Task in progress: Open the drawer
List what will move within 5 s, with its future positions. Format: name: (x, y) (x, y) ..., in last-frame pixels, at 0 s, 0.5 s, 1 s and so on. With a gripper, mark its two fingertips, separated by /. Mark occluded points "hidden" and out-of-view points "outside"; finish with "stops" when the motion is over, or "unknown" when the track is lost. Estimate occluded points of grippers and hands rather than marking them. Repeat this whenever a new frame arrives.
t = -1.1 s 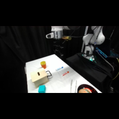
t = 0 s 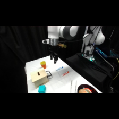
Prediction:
wooden drawer with red front and black handle: (43, 77) (43, 77) (43, 77) (43, 77) (43, 77) (43, 77) (43, 77) (43, 77) (45, 76) (48, 75) (52, 74)
black robot gripper: (51, 59)/(55, 63) (50, 61)/(53, 65) (49, 64)/(53, 69) (49, 68)/(52, 73) (48, 72)/(51, 76) (48, 74)/(51, 79) (48, 75)/(51, 79) (49, 75)/(51, 80) (51, 75)/(54, 79) (54, 75)/(57, 79) (59, 73)/(62, 77)

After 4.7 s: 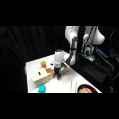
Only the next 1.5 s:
wooden drawer with red front and black handle: (49, 75) (55, 73) (56, 72) (56, 72)
black robot gripper: (55, 75)/(58, 79) (61, 71)/(65, 75) (63, 69)/(67, 73) (64, 65)/(68, 69)

